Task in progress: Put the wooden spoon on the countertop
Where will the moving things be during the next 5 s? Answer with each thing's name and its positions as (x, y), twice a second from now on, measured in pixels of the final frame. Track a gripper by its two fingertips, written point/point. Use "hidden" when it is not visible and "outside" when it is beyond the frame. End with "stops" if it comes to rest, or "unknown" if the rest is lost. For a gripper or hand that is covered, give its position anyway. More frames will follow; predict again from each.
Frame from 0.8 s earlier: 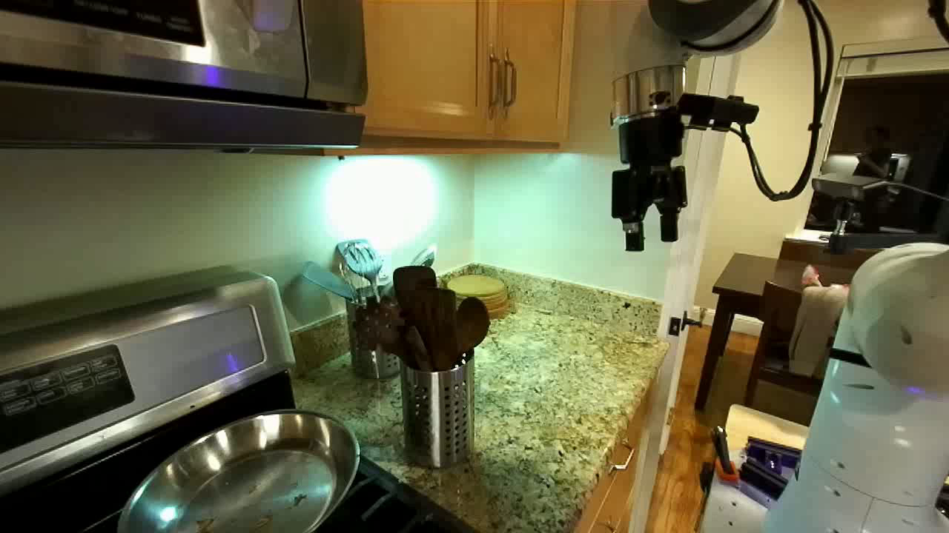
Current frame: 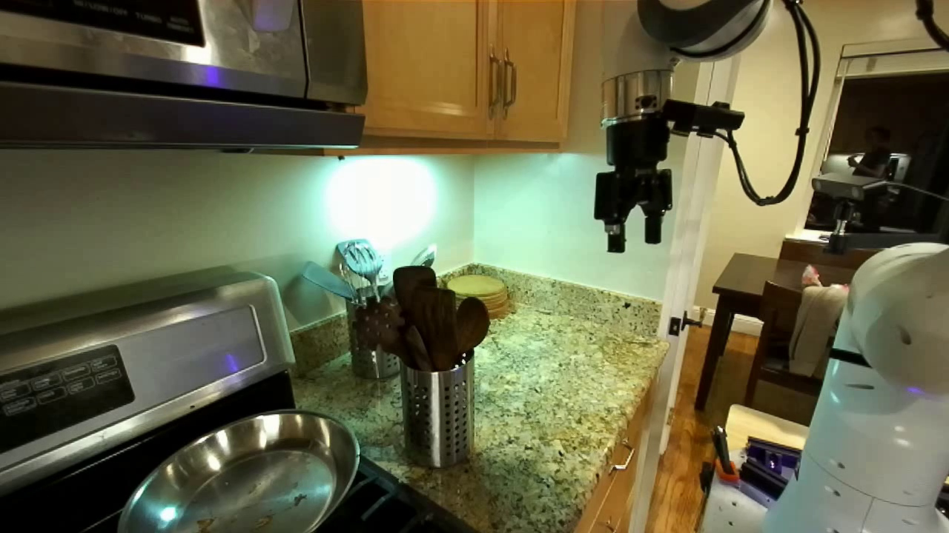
wooden spoon: (452, 367) (452, 367) (452, 367) (452, 367) (452, 367) (452, 367) (452, 367) (452, 367) (452, 364) (464, 340) (473, 297)
gripper: (649, 242)/(616, 251) (589, 249)/(549, 255) (549, 259)/(509, 265) (545, 259)/(505, 265) (521, 277)/(480, 285) (503, 296)/(463, 304) (493, 304)/(460, 311) (482, 314)/(469, 317) (476, 317)/(470, 319) (492, 288)/(486, 290) (495, 251)/(489, 252)

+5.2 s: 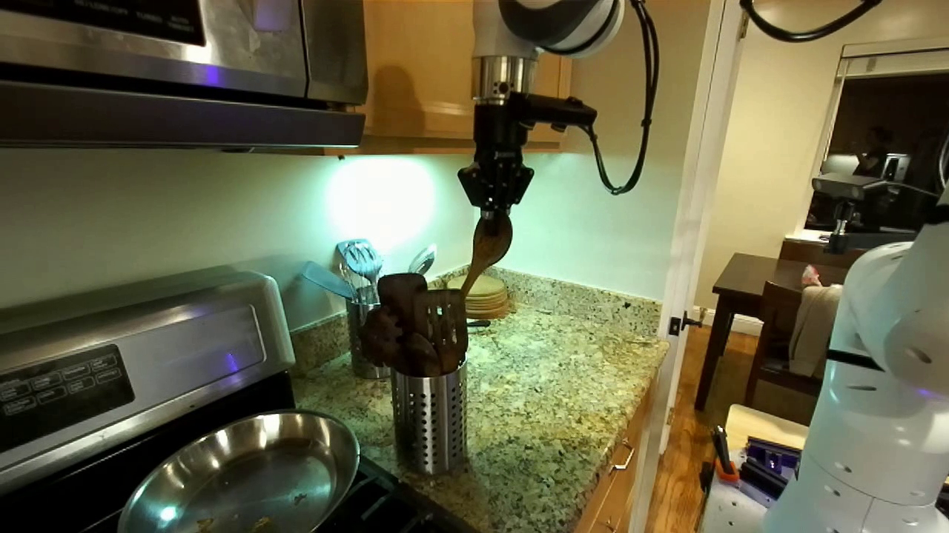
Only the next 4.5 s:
wooden spoon: (474, 278) (500, 245) (515, 230) (498, 277) (494, 313) (497, 338) (500, 363) (499, 382) (484, 379) (479, 378)
gripper: (497, 232)/(491, 233) (529, 191)/(524, 192) (543, 181)/(537, 181) (526, 240)/(521, 240) (528, 294)/(522, 293) (519, 331)/(513, 329) (516, 358)/(510, 356) (511, 396)/(506, 394) (512, 393)/(493, 388) (518, 364)/(476, 357)

